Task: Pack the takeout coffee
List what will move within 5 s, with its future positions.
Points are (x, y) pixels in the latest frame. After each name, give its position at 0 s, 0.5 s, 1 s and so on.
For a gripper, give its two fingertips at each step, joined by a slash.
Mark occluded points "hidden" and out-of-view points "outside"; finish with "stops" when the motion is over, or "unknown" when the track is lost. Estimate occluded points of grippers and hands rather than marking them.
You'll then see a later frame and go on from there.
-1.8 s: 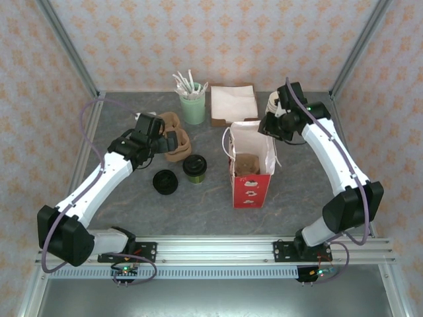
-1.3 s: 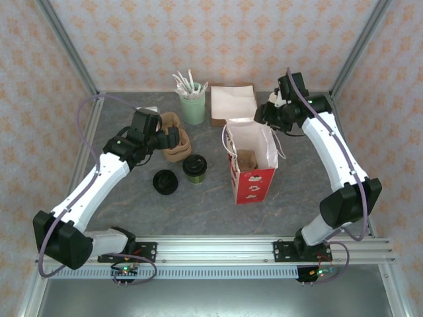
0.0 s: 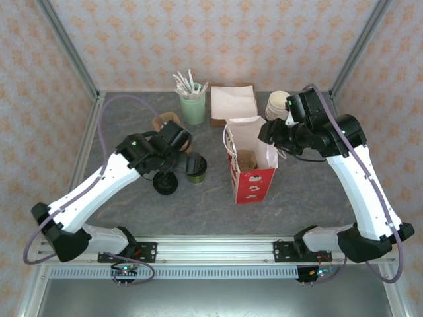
red and white paper bag: (251, 159) (251, 159) (251, 159) (251, 159) (251, 159) (251, 159) (251, 159) (250, 159) (244, 158) (238, 156) (231, 156)
green coffee cup with black lid: (195, 168) (195, 168) (195, 168) (195, 168) (195, 168) (195, 168) (195, 168) (194, 165) (188, 150) (182, 135) (179, 124)
brown pulp cup carrier: (247, 169) (247, 169) (247, 169) (247, 169) (247, 169) (247, 169) (247, 169) (246, 169) (242, 168) (239, 168) (234, 167)
robot's left gripper: (166, 159)/(193, 162) (180, 162)/(206, 165) (183, 163)/(209, 164) (180, 163)/(205, 162) (182, 165)/(204, 165) (184, 166)/(204, 166) (186, 166)/(203, 166) (187, 164)/(203, 164) (169, 145)/(188, 146) (159, 134)/(180, 133) (155, 125)/(177, 123)
robot's right gripper: (263, 136)/(276, 142) (270, 136)/(284, 141) (274, 136)/(289, 140) (275, 137)/(290, 142) (275, 138)/(289, 143) (274, 139)/(289, 143) (273, 142)/(288, 146) (271, 145)/(285, 149) (271, 147)/(284, 151) (266, 147)/(269, 149) (249, 146)/(249, 147)

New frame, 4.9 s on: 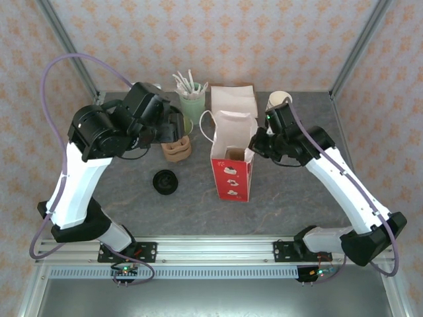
red and white paper bag: (233, 155) (222, 157) (212, 159) (210, 161) (210, 163) (210, 165) (210, 168) stops
green coffee cup with black lid: (177, 124) (184, 126) (191, 128) (198, 131) (204, 134) (211, 137) (217, 141) (218, 143) (213, 142) (211, 149) (211, 152)
brown pulp cup carrier: (236, 167) (225, 167) (215, 168) (212, 169) (212, 170) (211, 171) (210, 173) stops
robot's left gripper: (156, 125)/(177, 124) (157, 124)/(177, 122) (167, 129)/(187, 129) (171, 131)/(190, 132) (175, 136)/(193, 136) (192, 136)/(211, 137) (204, 138)/(222, 140) (207, 140)/(224, 142) (201, 137)/(218, 137) (201, 146)/(218, 146) (203, 146)/(220, 146)
robot's right gripper: (252, 146)/(253, 146) (238, 149)/(238, 149) (228, 155)/(228, 155) (231, 154)/(231, 154) (232, 155)/(232, 155) (228, 159)/(228, 159) (225, 162)/(232, 164) (246, 151)/(257, 156) (232, 130)/(244, 137) (231, 142)/(242, 147) (232, 147)/(235, 148)

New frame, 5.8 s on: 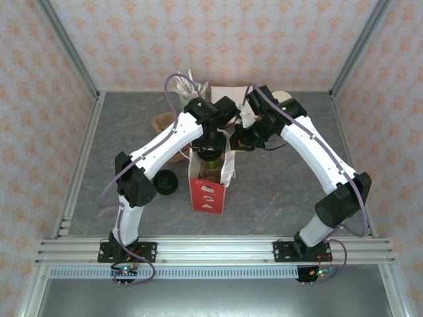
green coffee cup with black lid: (211, 155) (208, 158) (207, 159) (206, 164) (207, 167) stops
robot's left gripper: (201, 150)/(217, 151) (198, 152)/(214, 154) (198, 152)/(213, 155) (197, 156)/(212, 160) (198, 159)/(213, 163) (199, 159)/(214, 164) (200, 162)/(215, 166) (202, 162)/(216, 167) (202, 163)/(217, 167) (200, 161)/(218, 167) (196, 160)/(217, 167)

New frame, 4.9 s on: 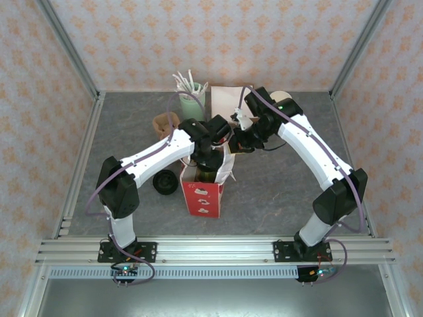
red and white paper bag: (206, 176) (207, 176) (208, 176) (208, 176) (208, 176) (208, 176) (209, 176) (210, 175) (210, 171) (212, 167) (214, 164)
green coffee cup with black lid: (209, 167) (208, 167) (208, 167) (208, 169) (207, 170) (206, 170) (206, 170) (203, 168) (202, 163) (206, 160) (210, 159)
brown pulp cup carrier: (207, 180) (208, 180) (208, 180) (208, 180) (208, 180) (208, 180) (208, 181) (205, 179) (205, 175) (208, 173) (211, 171)
robot's left gripper: (197, 160)/(217, 167) (196, 160)/(215, 166) (199, 160)/(214, 164) (201, 163)/(214, 166) (202, 165)/(214, 169) (200, 164)/(216, 168) (197, 164)/(214, 169) (196, 157)/(217, 162) (198, 152)/(220, 156) (205, 149)/(221, 151) (209, 139)/(228, 140)
robot's right gripper: (230, 152)/(231, 152) (230, 152)/(230, 152) (229, 152)/(230, 152) (229, 152)/(230, 152) (229, 151)/(230, 151) (229, 151)/(229, 151) (228, 151)/(229, 151) (229, 148)/(230, 148) (229, 146)/(230, 146) (230, 141)/(230, 141) (233, 140)/(233, 141)

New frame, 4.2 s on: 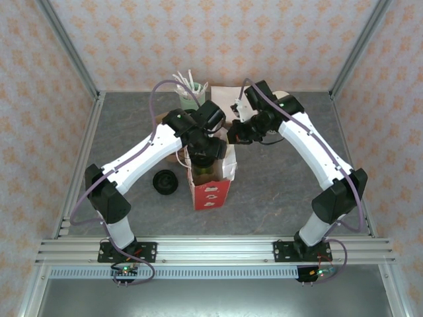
green coffee cup with black lid: (203, 160) (207, 159) (212, 158) stops
brown pulp cup carrier: (206, 174) (209, 172) (213, 170) stops
robot's left gripper: (203, 151)/(220, 154) (205, 147)/(223, 149) (213, 119)/(233, 120) (176, 84)/(197, 79) (163, 80)/(182, 76) (172, 87)/(187, 83) (182, 92)/(197, 89) (182, 87)/(195, 84) (180, 93)/(193, 90) (182, 94)/(190, 93) (183, 85)/(186, 85)
robot's right gripper: (229, 142)/(229, 142) (231, 141)/(231, 141) (233, 140)/(234, 140) (235, 140)/(240, 141) (235, 131)/(245, 132) (243, 126)/(253, 129) (247, 128)/(257, 131) (248, 128)/(258, 131) stops

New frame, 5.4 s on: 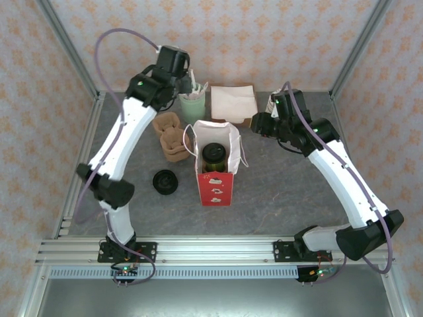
white wrapped straw: (188, 86) (194, 111) (201, 136) hidden hidden hidden hidden hidden hidden hidden hidden
robot's left gripper: (176, 78)/(178, 78) (159, 85)/(161, 85) (189, 132)/(192, 133) (204, 148)/(207, 150) (194, 140)/(212, 152) (190, 140)/(208, 152) (186, 142)/(205, 153) (176, 136)/(196, 146) (174, 136)/(193, 145) stops
robot's right gripper: (255, 123)/(265, 125) (261, 109)/(273, 112) (245, 88)/(257, 90) (233, 97)/(244, 97) (229, 103)/(242, 103) (229, 99)/(245, 99) (231, 104)/(247, 103) (231, 103)/(245, 102) (235, 103)/(237, 103) (234, 101)/(236, 101) (235, 88)/(235, 88)

